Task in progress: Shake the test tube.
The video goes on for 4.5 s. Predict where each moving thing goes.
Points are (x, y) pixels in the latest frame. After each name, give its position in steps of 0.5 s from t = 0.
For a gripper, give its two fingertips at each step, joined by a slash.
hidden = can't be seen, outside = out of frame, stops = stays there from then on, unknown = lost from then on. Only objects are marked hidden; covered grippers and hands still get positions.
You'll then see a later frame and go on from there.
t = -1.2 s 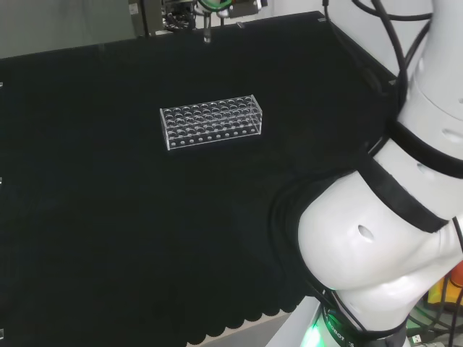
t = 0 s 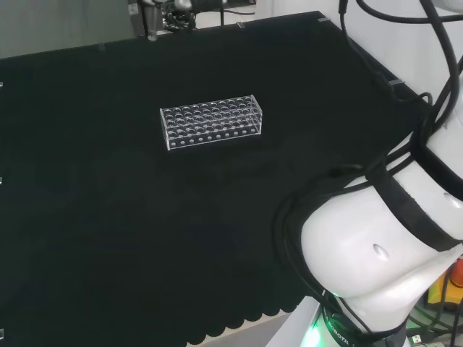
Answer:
clear test tube: (153, 17) (188, 17) (222, 17) (280, 15) (279, 16) (226, 24) (190, 22) (170, 21) (228, 28) (274, 28)
robot gripper: (149, 4)/(159, 1) (183, 3)/(192, 1) (216, 3)/(226, 1) outside outside (220, 10)/(230, 7) (185, 8)/(195, 5) (165, 8)/(175, 5) (222, 14)/(231, 11) (267, 14)/(275, 11)

